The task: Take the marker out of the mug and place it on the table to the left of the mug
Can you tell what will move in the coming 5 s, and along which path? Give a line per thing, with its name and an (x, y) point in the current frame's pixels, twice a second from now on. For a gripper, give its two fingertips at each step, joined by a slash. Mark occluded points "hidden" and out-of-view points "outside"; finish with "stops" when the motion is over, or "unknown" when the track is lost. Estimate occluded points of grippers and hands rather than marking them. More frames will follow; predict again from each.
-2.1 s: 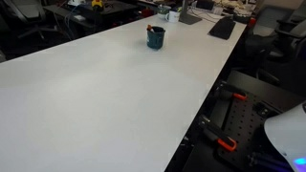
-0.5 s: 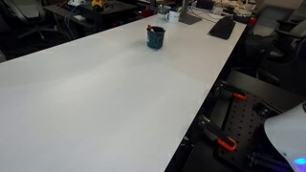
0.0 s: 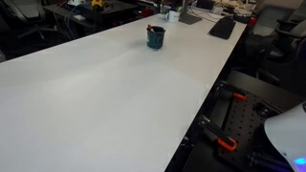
gripper: (172, 7)/(158, 12) (171, 9)/(157, 15) (164, 19)/(152, 25) (158, 16)/(145, 22) (157, 17)/(145, 22) (159, 24)/(148, 27) (156, 28)/(153, 29) (156, 28)/(154, 28) (158, 22)/(149, 25) (161, 22)/(148, 26) (161, 27)/(152, 29)

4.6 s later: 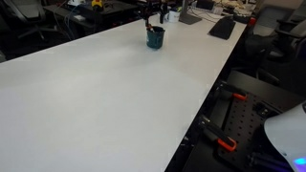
gripper: (161, 23)/(148, 26) (161, 27)/(152, 30) (161, 29)/(154, 30) (155, 28)/(150, 30) (156, 29)/(150, 33) (156, 34)/(154, 35) (155, 33)/(154, 34) (150, 28)/(150, 28) (153, 23)/(147, 28) (156, 23)/(147, 30) (155, 26)/(149, 30)

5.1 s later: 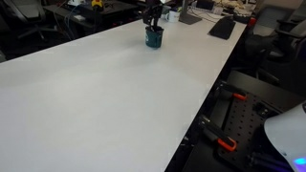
brown and white marker: (154, 33) (154, 33) (154, 33) (153, 35) (154, 35) (154, 34) (153, 33) (151, 29) (151, 15) (151, 2) (149, 25)
gripper: (155, 26)/(149, 30) (154, 22)/(146, 24) (154, 22)/(148, 24) (159, 24)/(152, 26) (158, 29)/(154, 31) (157, 31)/(154, 33) (152, 32)/(150, 33) (150, 32)/(148, 33) (149, 20)/(147, 21) outside (148, 28)/(147, 30)

